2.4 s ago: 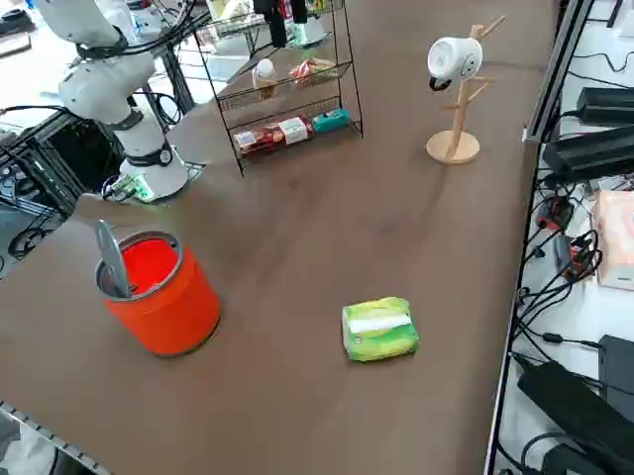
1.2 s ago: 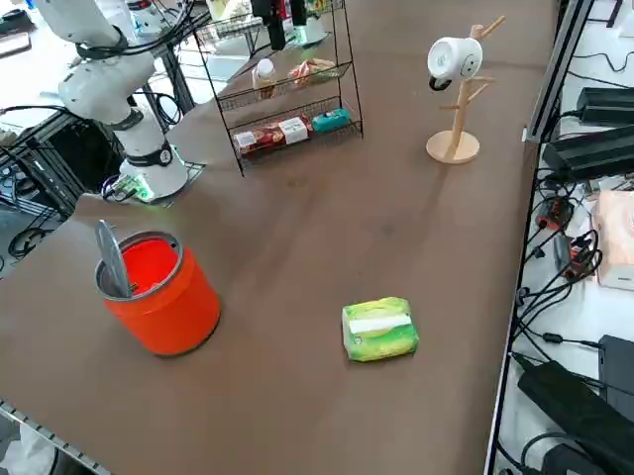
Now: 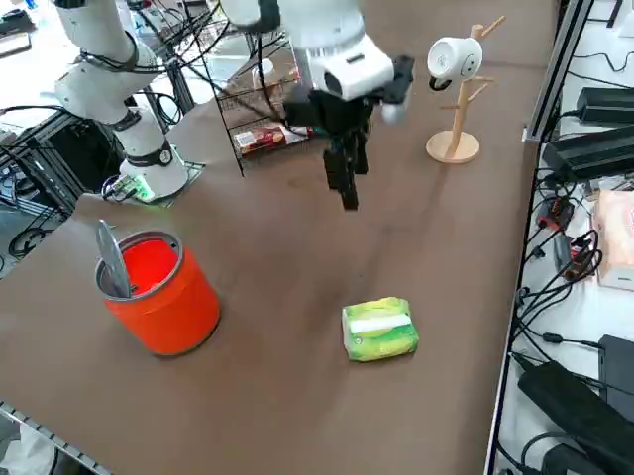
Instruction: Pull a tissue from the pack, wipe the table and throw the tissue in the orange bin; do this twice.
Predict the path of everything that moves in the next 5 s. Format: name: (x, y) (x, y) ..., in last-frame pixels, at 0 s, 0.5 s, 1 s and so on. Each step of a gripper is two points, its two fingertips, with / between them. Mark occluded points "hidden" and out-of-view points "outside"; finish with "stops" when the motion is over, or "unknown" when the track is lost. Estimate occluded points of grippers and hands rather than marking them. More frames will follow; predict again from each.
white tissue: (379, 323) (379, 323) (379, 323) (379, 323) (379, 323) (379, 323) (379, 323) (379, 323) (380, 320) (380, 317) (375, 302)
gripper: (351, 211)/(362, 176) (370, 268)/(375, 229) (373, 322)/(377, 281) (377, 341)/(380, 302) (375, 346)/(379, 308) (377, 349)/(380, 312) (378, 349)/(381, 315) (380, 345)/(382, 319) (383, 337)/(384, 321) (388, 322)/(389, 319) (387, 301)/(387, 301)

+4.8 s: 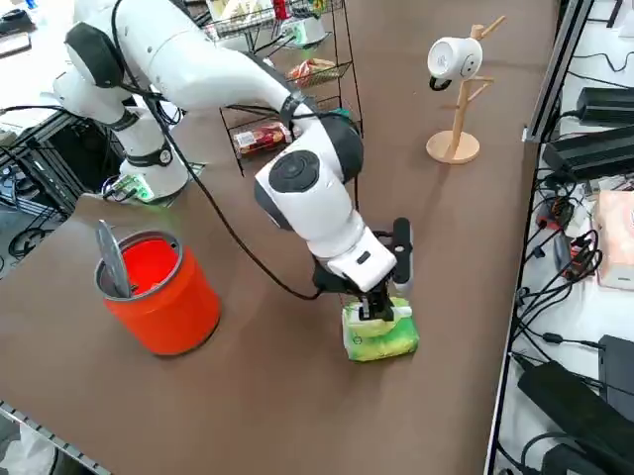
white tissue: (380, 316) (369, 289) (353, 251) (333, 201) (313, 150) (304, 158) (296, 166) (289, 172) stops
gripper: (388, 314)/(388, 314) (381, 278)/(381, 277) (359, 200)/(360, 200) (347, 141)/(348, 141) (324, 129)/(325, 128) (309, 135)/(309, 135) (304, 150)/(304, 149) (297, 158)/(298, 158) (299, 161)/(299, 161) (301, 162)/(301, 162) (304, 158)/(305, 158)

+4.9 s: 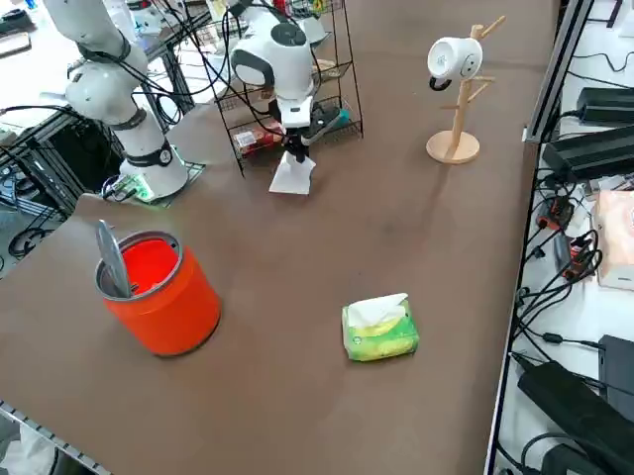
white tissue: (292, 173) (291, 175) (290, 177) (289, 179) (289, 182) (287, 188) (287, 190) (287, 176) (287, 162) (287, 158) (286, 165)
gripper: (303, 160)/(303, 160) (302, 159)/(303, 159) (299, 165)/(299, 164) (296, 168)/(296, 168) (293, 173)/(294, 173) (291, 181)/(291, 181) (288, 186)/(289, 186) (289, 175)/(289, 175) (296, 145)/(296, 145) (294, 144)/(294, 144) (294, 153)/(294, 153)

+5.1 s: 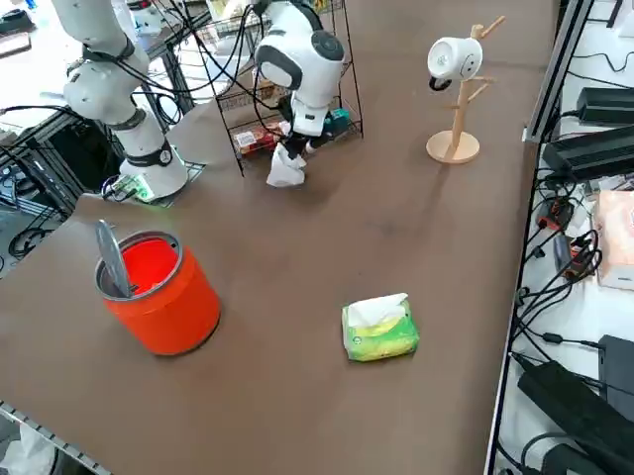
white tissue: (286, 166) (286, 169) (286, 172) (286, 175) (286, 178) (286, 181) (285, 186) (282, 190) (272, 176) (262, 163) (226, 187)
gripper: (295, 157)/(295, 157) (295, 168)/(295, 168) (295, 175)/(295, 175) (295, 180)/(295, 180) (293, 182)/(294, 182) (290, 188)/(290, 188) (282, 198)/(283, 198) (277, 196)/(277, 196) (274, 166)/(275, 165) (257, 153)/(258, 153) (218, 174)/(218, 174)

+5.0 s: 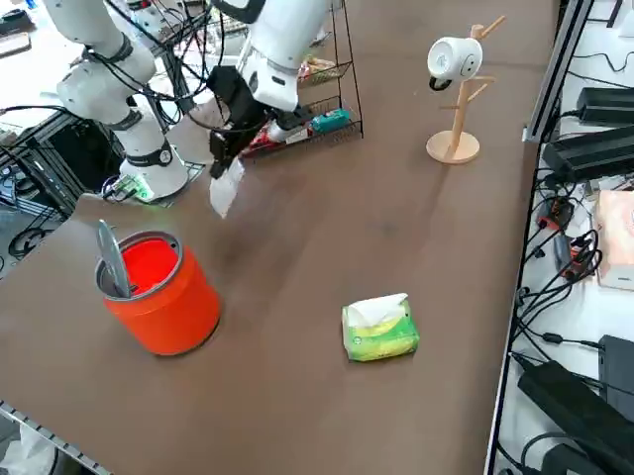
white tissue: (226, 187) (197, 210) (169, 232) (148, 249) hidden hidden hidden hidden hidden hidden hidden
gripper: (218, 174)/(218, 174) (167, 192)/(167, 192) (140, 218)/(141, 218) (138, 243)/(139, 242) (146, 267)/(156, 252) (154, 270)/(172, 239) (223, 265)/(232, 232) (291, 297)/(288, 264) (361, 309)/(341, 283) (390, 303)/(367, 282) (390, 316)/(366, 299)

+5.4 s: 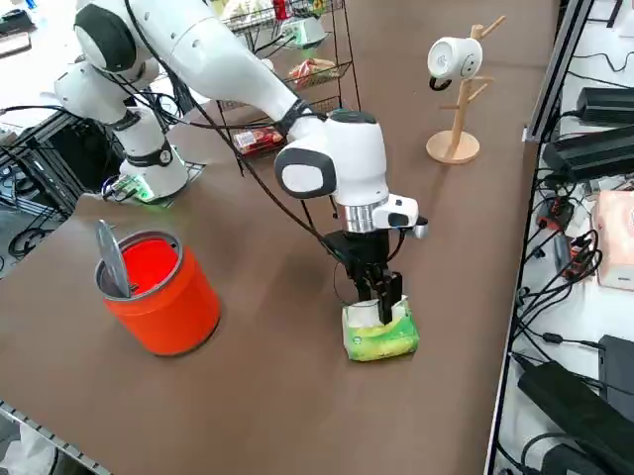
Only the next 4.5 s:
white tissue: (376, 311) (378, 310) (370, 283) (358, 246) (333, 217) (307, 187) (299, 179) (297, 180) (295, 184) (293, 187)
gripper: (386, 322)/(368, 308) (383, 317)/(379, 314) (378, 292)/(377, 291) (356, 226)/(356, 225) (328, 187)/(328, 186) (303, 169)/(303, 169) (293, 168)/(294, 168) (299, 167)/(300, 167) (300, 173)/(301, 173) (293, 183)/(293, 182)

